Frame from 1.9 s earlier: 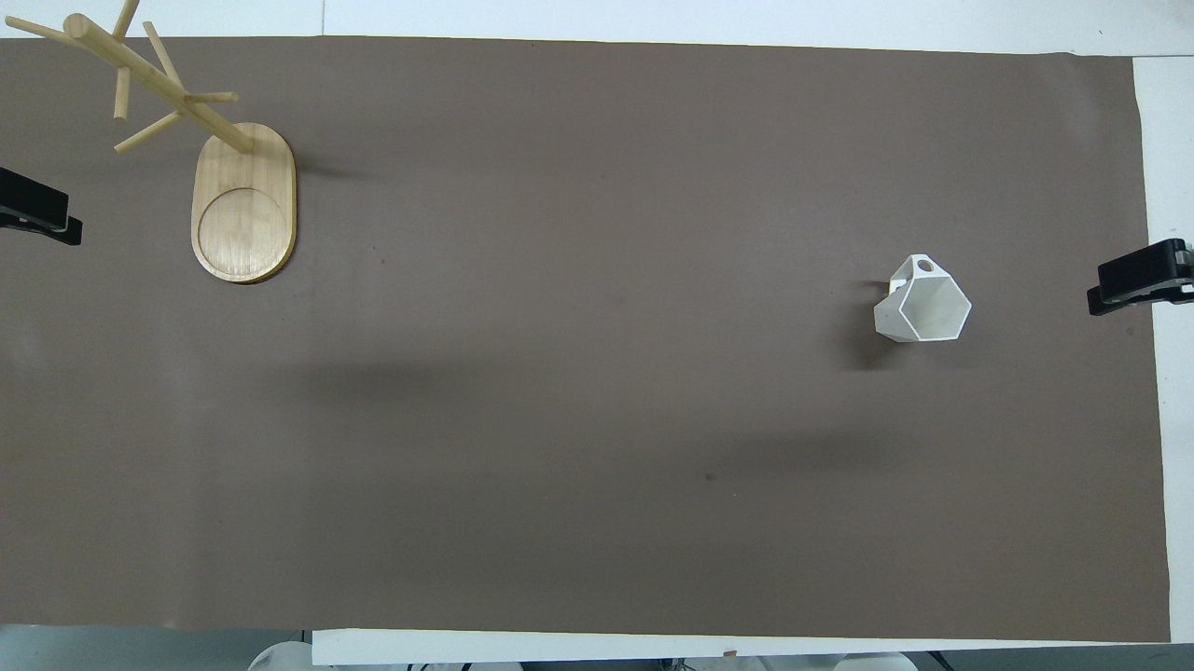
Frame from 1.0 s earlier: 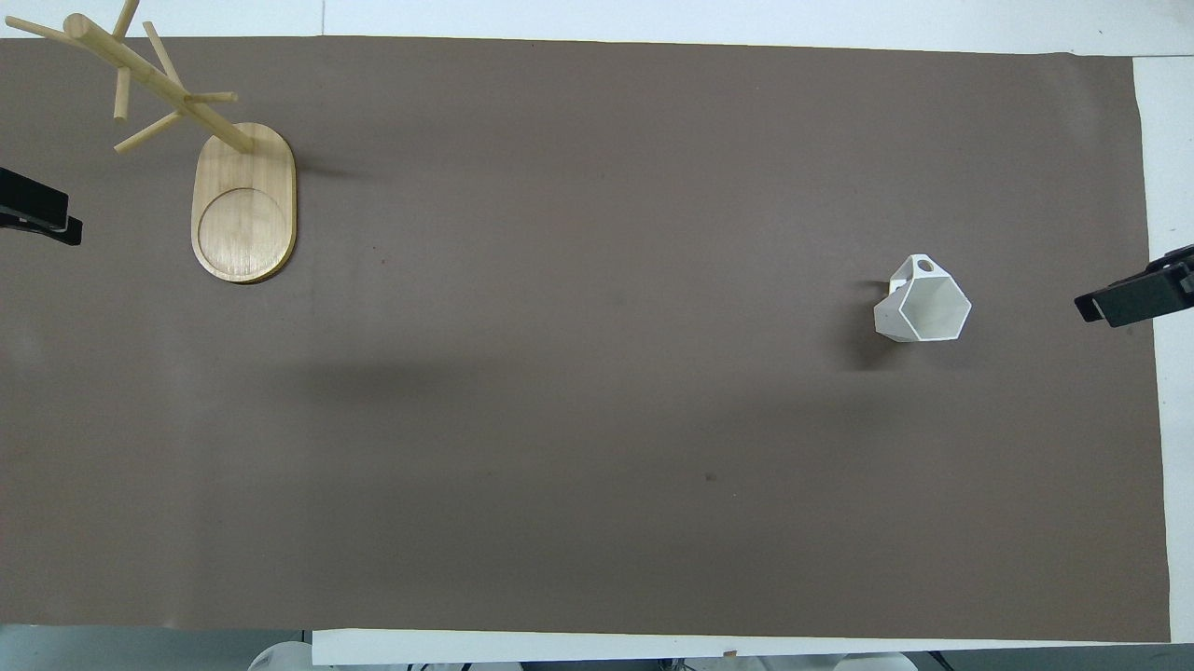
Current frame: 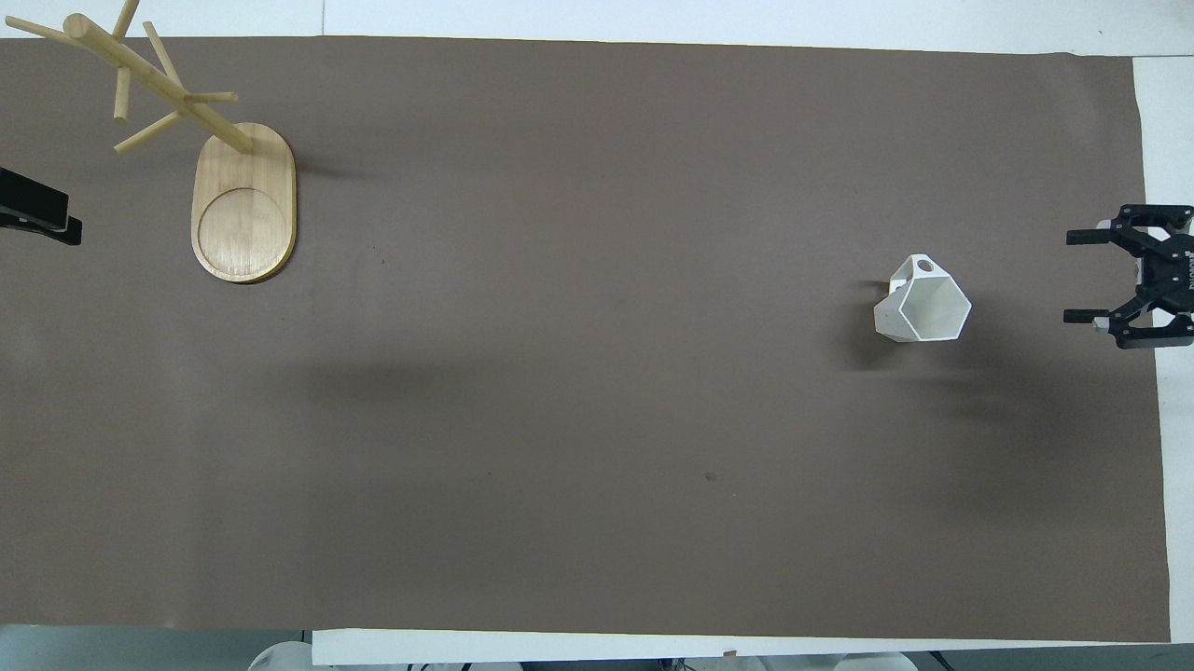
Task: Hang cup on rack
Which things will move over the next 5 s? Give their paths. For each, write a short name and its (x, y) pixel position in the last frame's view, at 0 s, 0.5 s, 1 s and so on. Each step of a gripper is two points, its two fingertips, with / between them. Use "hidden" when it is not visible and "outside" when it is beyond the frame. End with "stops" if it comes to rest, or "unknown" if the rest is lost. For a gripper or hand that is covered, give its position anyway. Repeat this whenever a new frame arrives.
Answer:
white hexagonal cup: (923, 302) (923, 302) (923, 302) (923, 302) (918, 302) (918, 302) (914, 308) (879, 293) (752, 241) (594, 231) (531, 239)
robot's left gripper: (65, 232)/outside (65, 232)/outside (65, 232)/outside (65, 232)/outside (65, 232)/outside (65, 232)/outside (65, 232)/outside (65, 232)/outside (95, 255)/outside (340, 248)/(243, 263) (454, 251)/(368, 271)
robot's right gripper: (1066, 238)/(1063, 310) (996, 251)/(999, 320) (962, 263)/(967, 330) (936, 265)/(944, 332) (920, 271)/(928, 337) (905, 279)/(913, 344) (889, 292)/(900, 357) (860, 295)/(870, 348) (724, 221)/(733, 282) (552, 216)/(549, 277) (515, 224)/(507, 285)

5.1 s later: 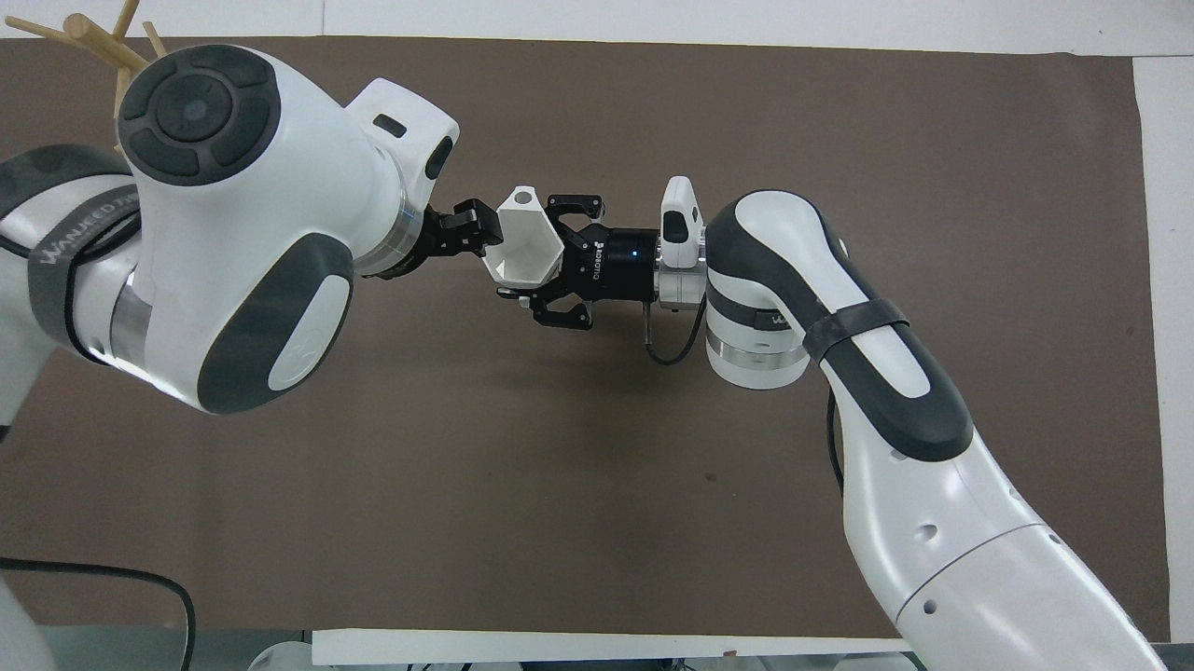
white hexagonal cup: (522, 240) (521, 240) (523, 240) (526, 235) (522, 224) (498, 204) (407, 140) (315, 130) (290, 130) (308, 157) (289, 147)
robot's left gripper: (470, 246)/(385, 267) (497, 236)/(433, 255) (484, 251)/(478, 253) (485, 250)/(480, 253) (486, 242)/(481, 245) (468, 231)/(463, 233) (360, 152)/(356, 155) (285, 157)/(282, 160) (251, 155)/(248, 158) (270, 175)/(267, 178) (249, 168)/(247, 170)
robot's right gripper: (507, 227)/(499, 288) (506, 228)/(497, 288) (510, 225)/(500, 284) (516, 214)/(502, 285) (550, 199)/(538, 271) (722, 184)/(721, 256) (856, 183)/(857, 255) (995, 191)/(969, 261) (1125, 228)/(1055, 282) outside/(1106, 304) outside/(1099, 317)

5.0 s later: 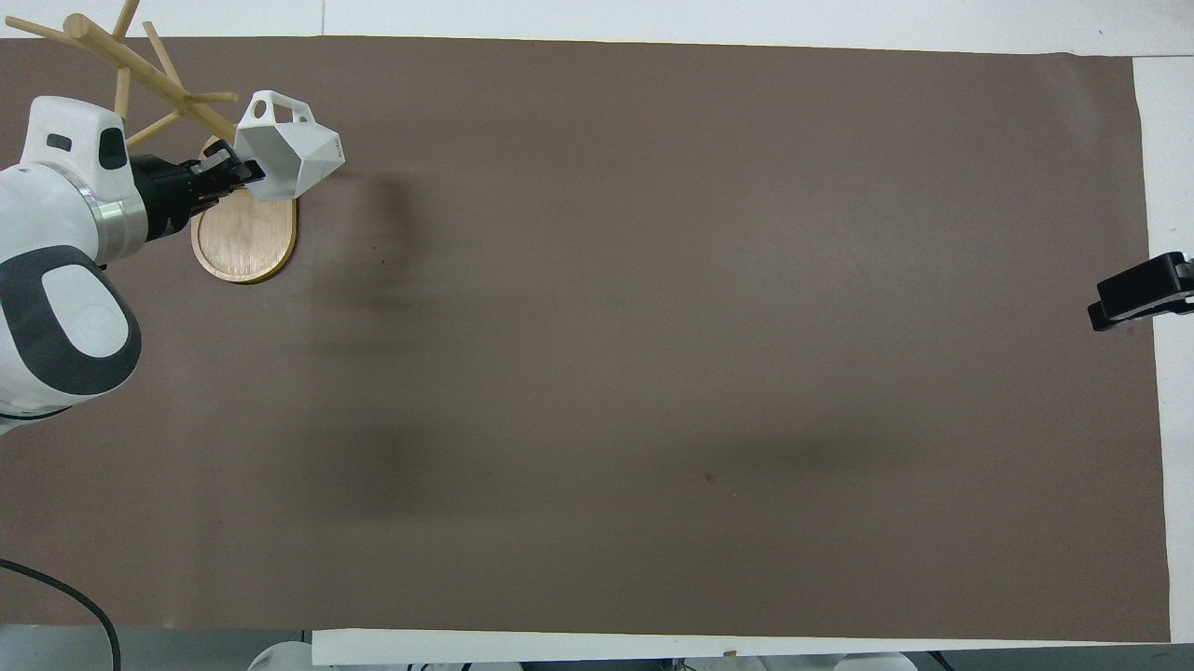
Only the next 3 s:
white hexagonal cup: (289, 147) (279, 139) (267, 132) (246, 126) (245, 126) (235, 130) (233, 130)
robot's left gripper: (249, 168)/(247, 170) (243, 161)/(241, 164) (232, 156)/(230, 159) (215, 155)/(214, 158) (217, 146)/(210, 168) (212, 171)/(174, 226) (143, 265)/(51, 293)

